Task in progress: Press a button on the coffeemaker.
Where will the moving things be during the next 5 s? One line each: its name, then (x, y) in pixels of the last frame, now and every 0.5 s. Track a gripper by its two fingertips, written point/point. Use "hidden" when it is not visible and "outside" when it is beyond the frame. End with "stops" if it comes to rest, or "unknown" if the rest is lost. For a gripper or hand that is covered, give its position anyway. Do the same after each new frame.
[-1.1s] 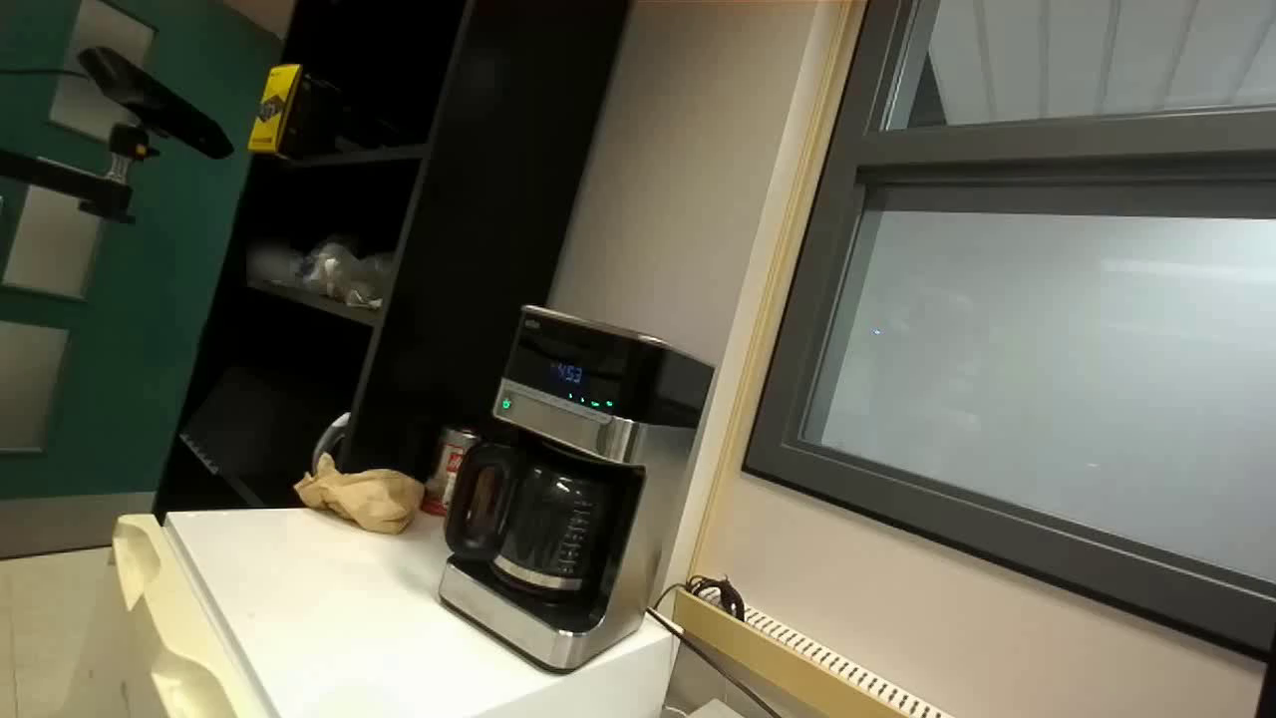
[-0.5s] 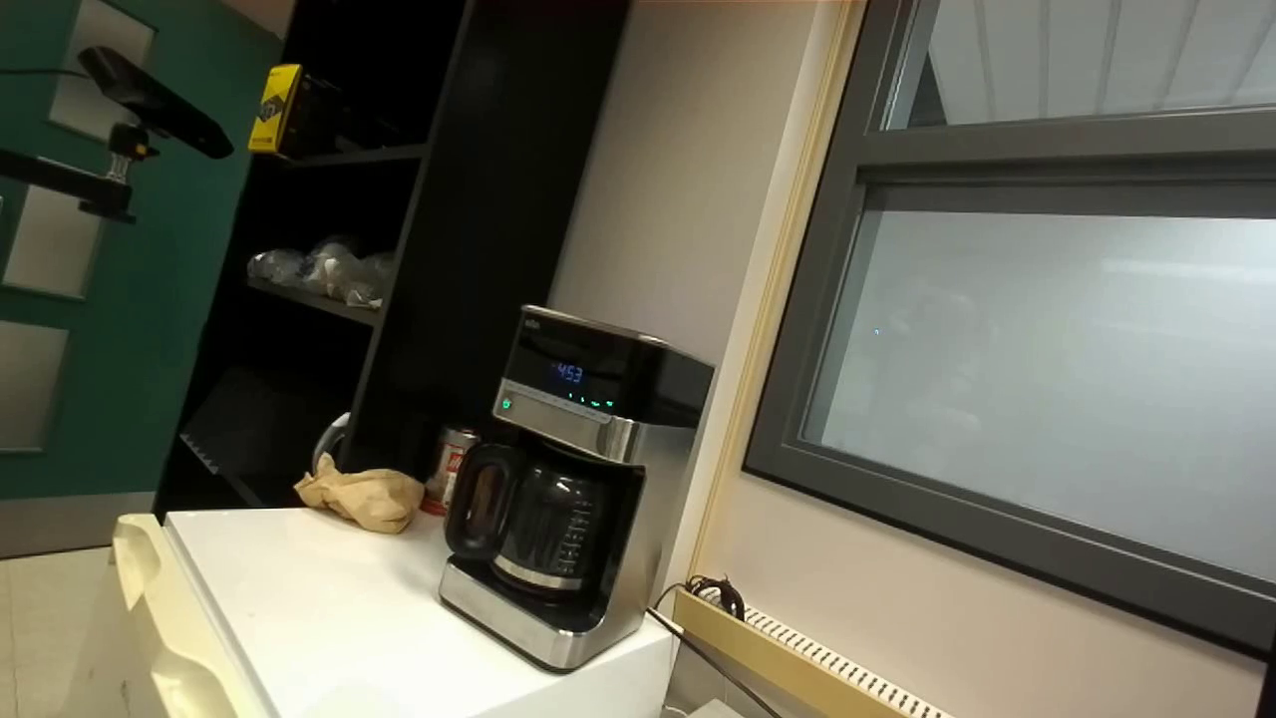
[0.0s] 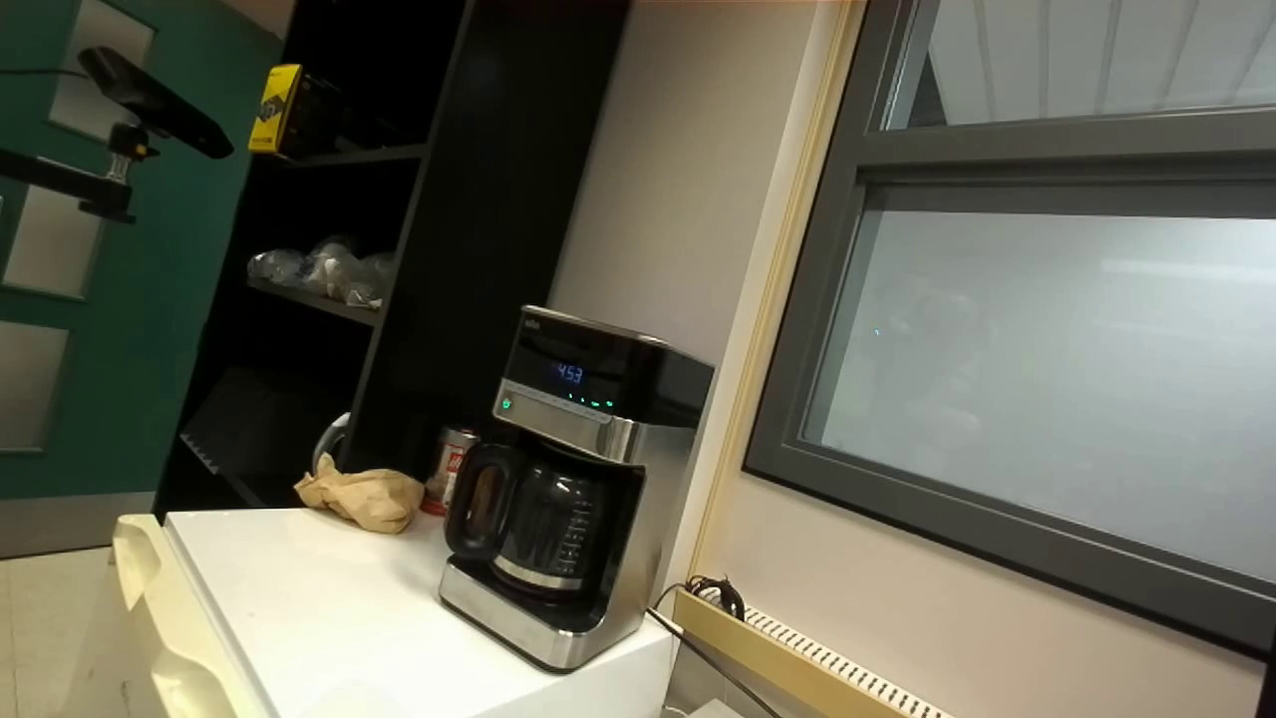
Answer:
gripper: outside (216, 16)/(197, 23) (389, 154)/(325, 170) (527, 239)/(444, 270) (562, 325)/(513, 342) (565, 366)/(564, 366) (580, 389)/(579, 390) (594, 415)/(593, 416) (601, 427)/(600, 427) (599, 434)/(598, 434) (585, 427)/(584, 427)

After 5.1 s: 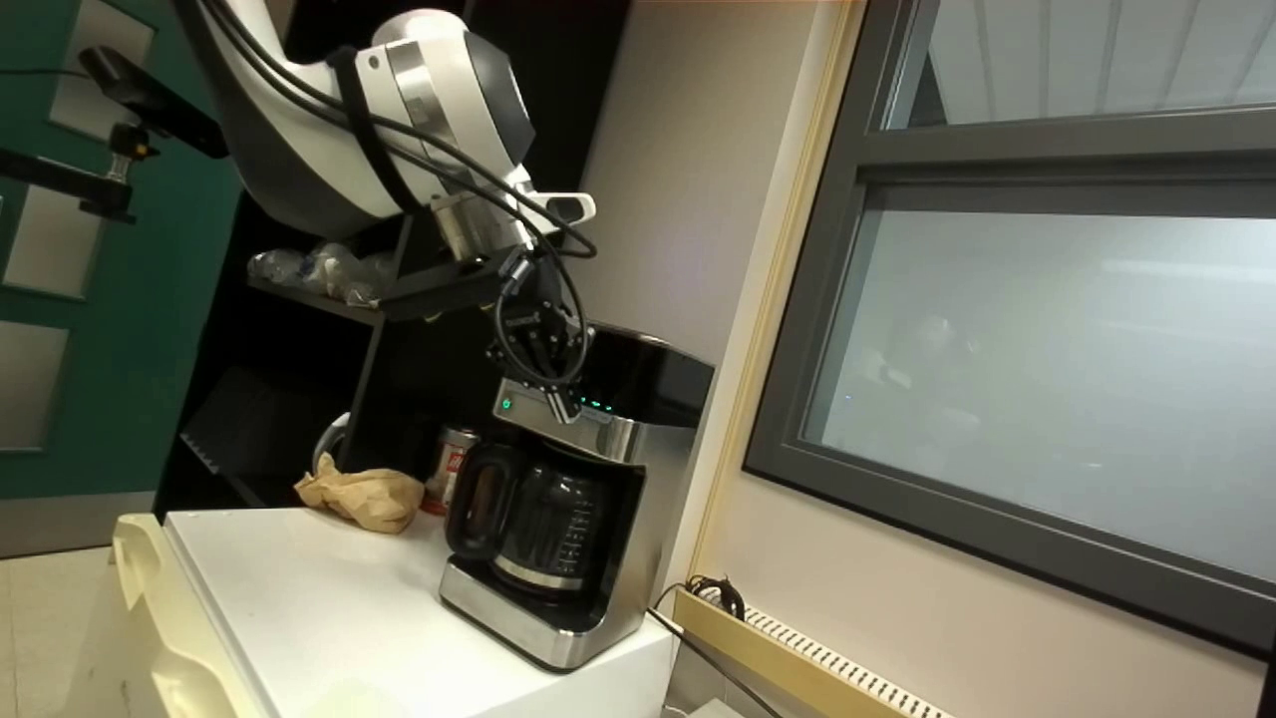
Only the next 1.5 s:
gripper: (572, 419)/(571, 419) (534, 384)/(533, 384) (529, 356)/(528, 356) (518, 360)/(517, 361)

